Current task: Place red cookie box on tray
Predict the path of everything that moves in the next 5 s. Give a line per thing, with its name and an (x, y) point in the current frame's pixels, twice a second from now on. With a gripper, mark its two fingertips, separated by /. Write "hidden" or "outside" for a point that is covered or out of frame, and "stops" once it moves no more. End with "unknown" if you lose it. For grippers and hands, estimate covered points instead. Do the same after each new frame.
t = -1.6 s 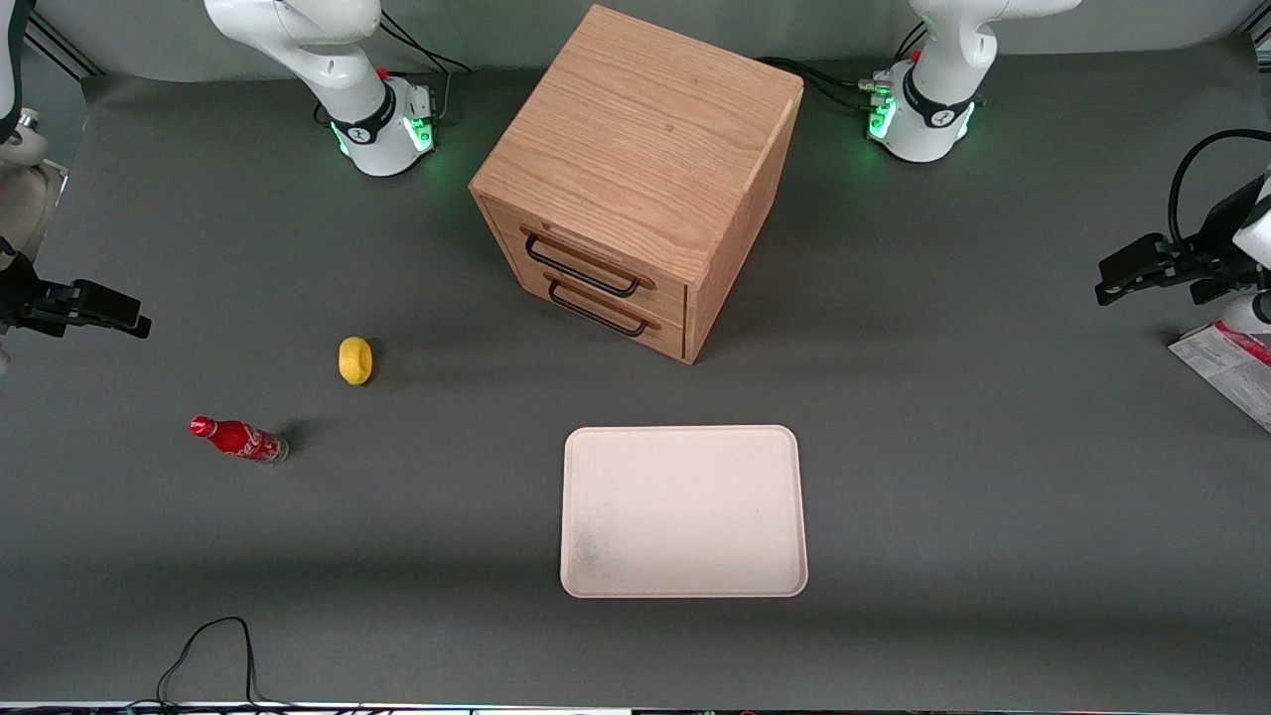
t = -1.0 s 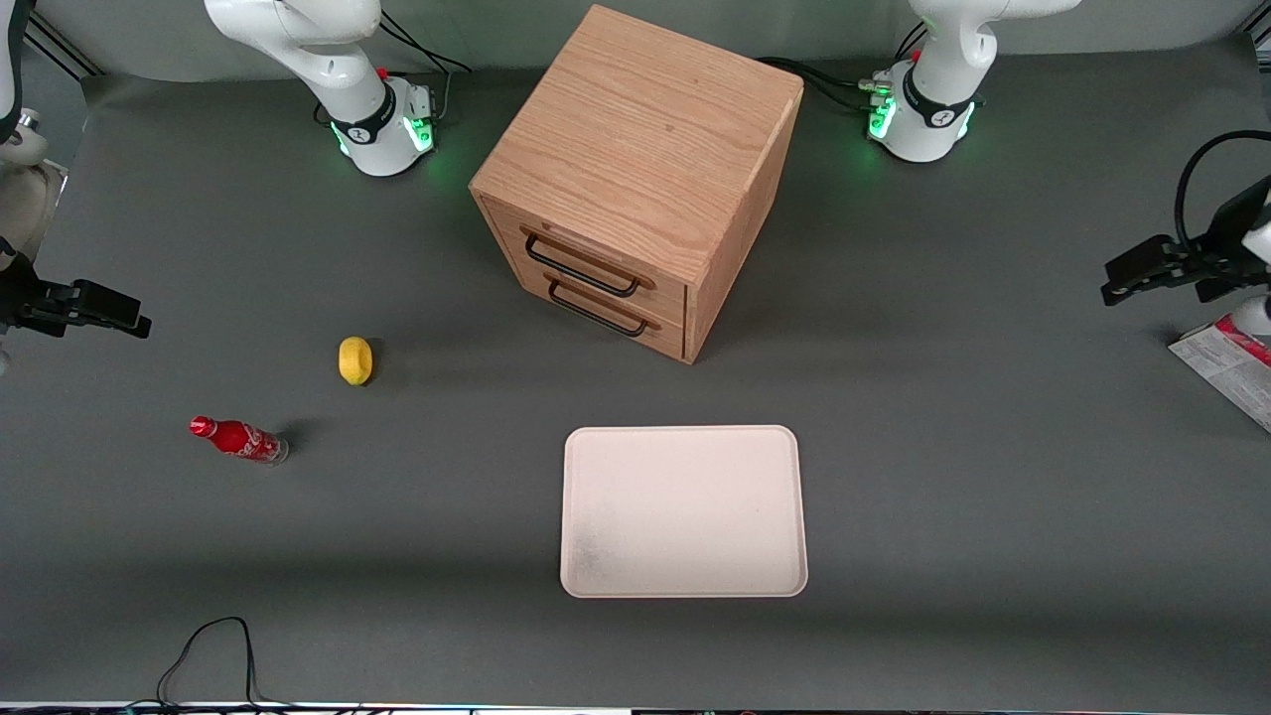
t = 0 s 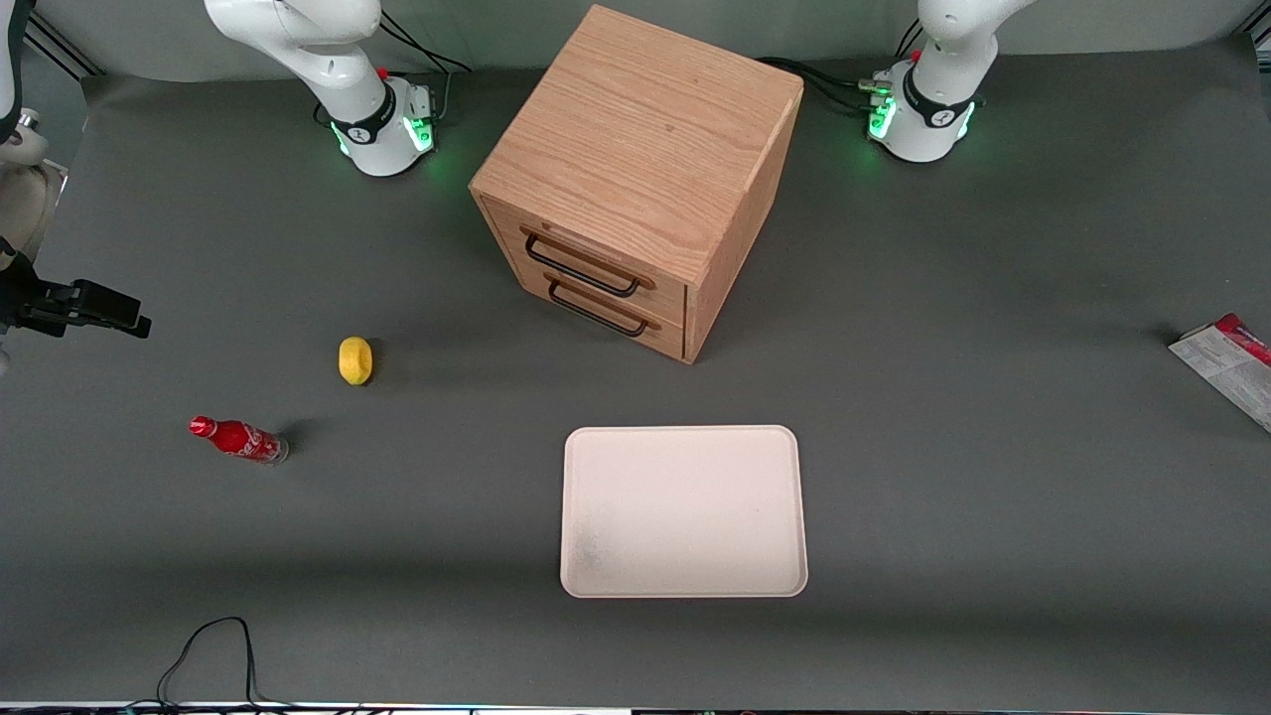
gripper: outside outside outside outside outside outside (1267, 398)/outside (1269, 387)/(1269, 386) outside outside outside

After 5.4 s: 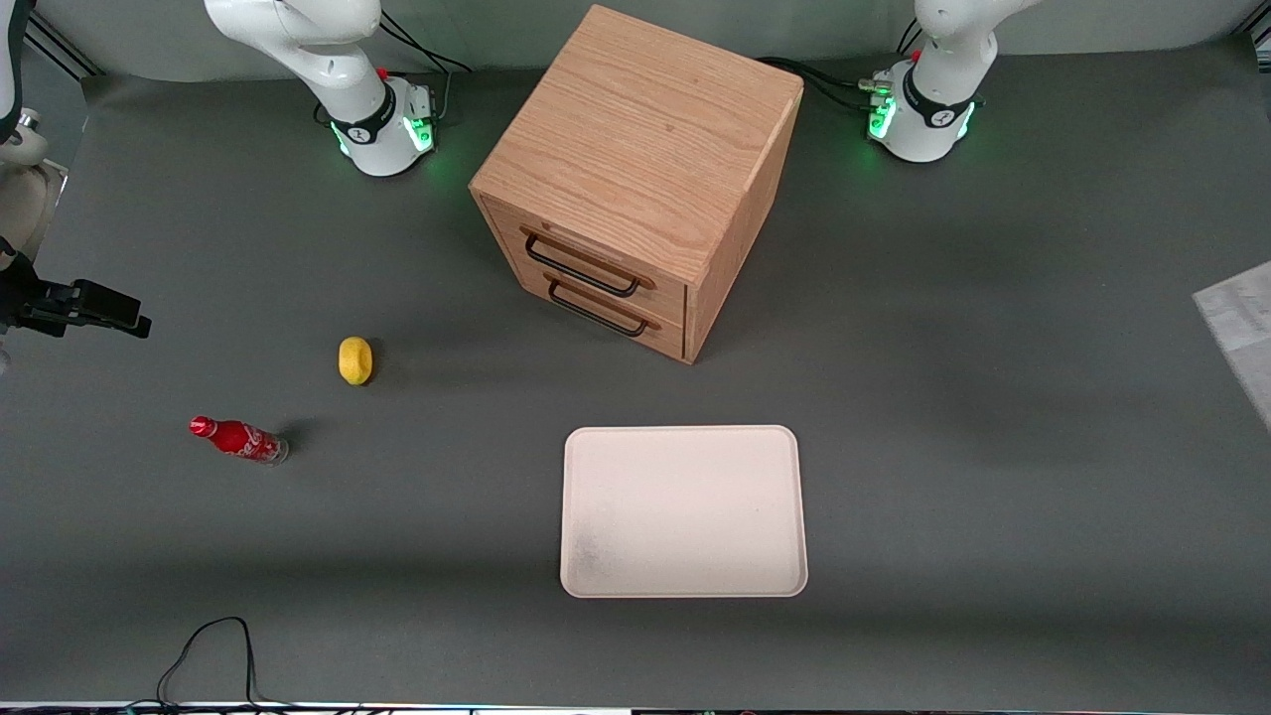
red and white cookie box: (1263, 353) (1064, 377) (880, 389) (807, 420) (790, 462) (777, 491) stops
gripper: outside (1072, 378)/(1074, 377) (883, 388)/(885, 388) (806, 412)/(808, 411) (782, 469)/(783, 469) (776, 492)/(777, 492) (774, 493)/(776, 493) (762, 496)/(788, 493) (765, 498)/(828, 489) (828, 422)/(906, 402) (939, 380)/(1024, 361)

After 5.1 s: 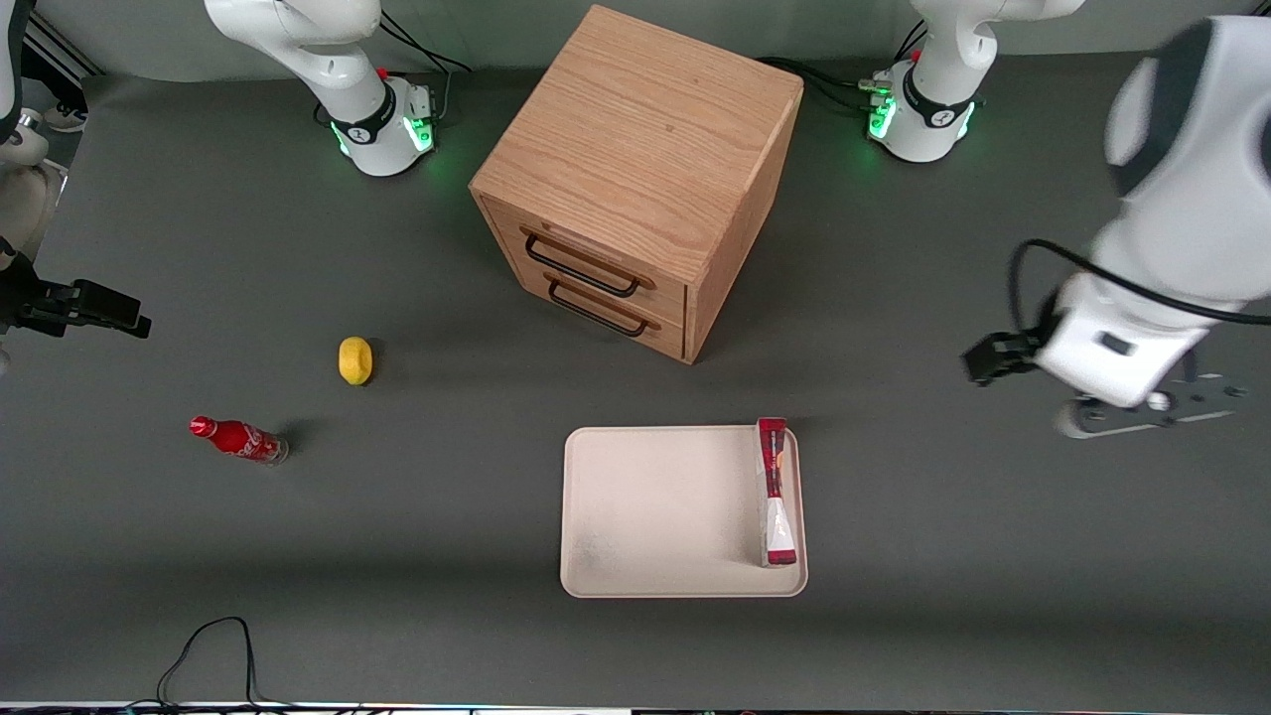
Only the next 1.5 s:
gripper: (981, 379)/(1068, 363) (1065, 363)/(1150, 355) (1113, 347)/(1198, 339) (1104, 328)/(1189, 322)

